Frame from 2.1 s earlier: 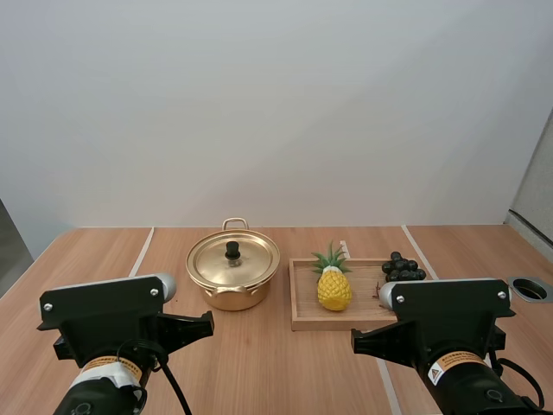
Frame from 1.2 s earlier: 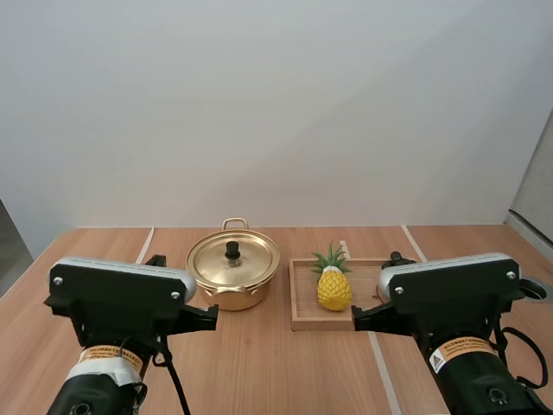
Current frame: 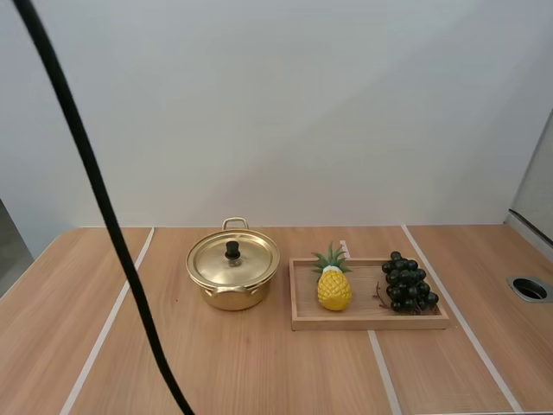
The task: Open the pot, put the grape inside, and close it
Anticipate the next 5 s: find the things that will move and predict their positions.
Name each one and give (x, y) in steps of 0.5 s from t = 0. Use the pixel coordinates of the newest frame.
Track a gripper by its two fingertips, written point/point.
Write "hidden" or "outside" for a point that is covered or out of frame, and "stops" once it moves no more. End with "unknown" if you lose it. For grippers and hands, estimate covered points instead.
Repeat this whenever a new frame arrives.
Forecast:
robot's left gripper: outside outside (182, 77)/(182, 77) (192, 128)/(192, 128) (198, 151)/(200, 151) (184, 152)/(224, 158) (204, 191)/(241, 196) (204, 226)/(240, 233) (210, 211)/(244, 219) (215, 225)/(247, 236) (213, 233)/(246, 244)
robot's right gripper: outside (470, 54)/(470, 54) (434, 111)/(434, 111) (420, 195)/(420, 195) (434, 193)/(435, 193) (420, 196)/(469, 187) (404, 201)/(451, 194) stops

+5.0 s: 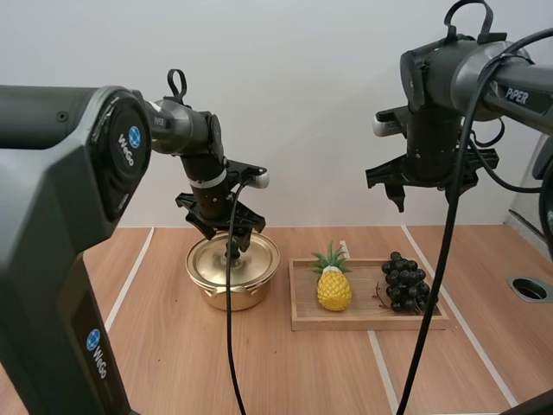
gold pot lid with black knob: (233, 258) (232, 258) (228, 238) (212, 138) (166, 5) hidden hidden hidden hidden hidden hidden
robot's left gripper: (213, 233)/(246, 244) (227, 245)/(240, 249) (225, 233)/(238, 236) (212, 129)/(227, 133) outside outside outside outside outside outside outside
robot's right gripper: (400, 202)/(447, 195) (400, 202)/(447, 195) (399, 202)/(447, 196) (399, 202)/(447, 196) (405, 200)/(448, 191) (400, 200)/(444, 193) (399, 255)/(444, 248) (395, 260)/(437, 256) (388, 274)/(428, 270) (384, 285)/(423, 282) (385, 288)/(412, 287)

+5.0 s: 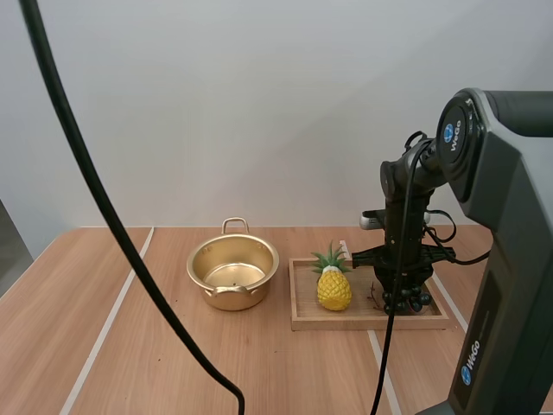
bunch of dark grapes: (404, 285) (410, 233) (420, 161) (335, 168) (251, 175) (240, 214) (236, 235) (235, 250) (234, 266) stops
robot's right gripper: (385, 288)/(412, 287) (391, 231)/(418, 229) (399, 153)/(426, 146) (320, 140)/(340, 140) (243, 156)/(258, 152) (223, 201)/(235, 196) (228, 223)/(240, 219) (222, 252)/(233, 248) (224, 265)/(234, 260) (226, 262)/(236, 257) (221, 263)/(241, 255)

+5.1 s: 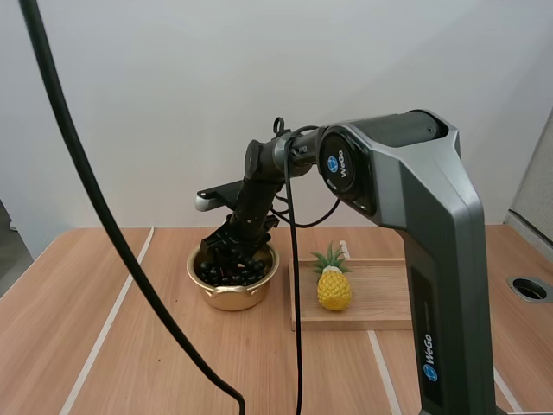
gold pot lid with black knob: hidden hidden hidden hidden hidden hidden hidden (204, 94) (209, 154) (214, 206) (218, 226)
robot's left gripper: outside outside outside outside outside outside outside (197, 69)/(215, 74) (205, 148)/(221, 152) (210, 186)/(225, 190) (215, 209)/(229, 213)
robot's right gripper: (217, 265)/(244, 253) (213, 245)/(243, 233) (218, 175)/(250, 160) (280, 102)/(319, 91) (355, 3)/outside outside outside outside stops

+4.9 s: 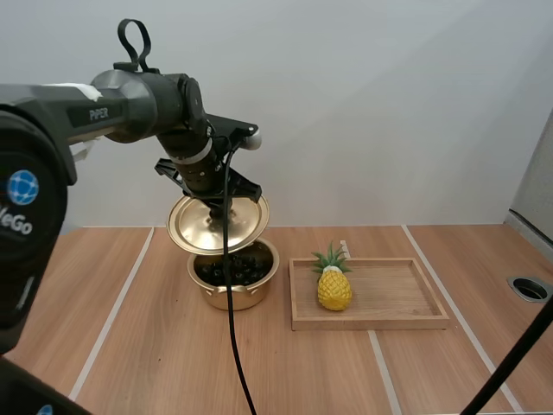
gold pot lid with black knob: (218, 222) (220, 241) (227, 251) (229, 254) (232, 259) stops
robot's left gripper: (214, 202)/(228, 206) (217, 223)/(231, 227) (224, 234)/(237, 237) (226, 238)/(239, 242) (228, 245)/(241, 249) (228, 246)/(240, 250) (213, 241)/(246, 252) (212, 198)/(246, 211) (203, 83)/(203, 83) outside outside

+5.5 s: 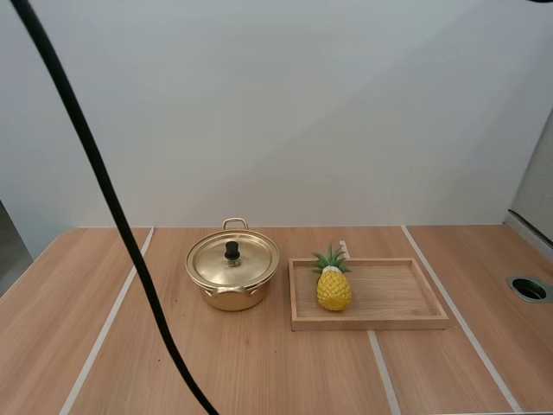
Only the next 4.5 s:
robot's left gripper: outside outside outside (36, 48)/(36, 48) (137, 204)/(137, 204) (159, 270)/(159, 270) (161, 293)/(161, 293) stops
robot's right gripper: outside outside outside (506, 7)/(506, 7) (418, 214)/(418, 214) (399, 281)/(399, 281) (398, 283)/(398, 283) (398, 283)/(398, 283) (399, 283)/(399, 283) (394, 309)/(395, 309)

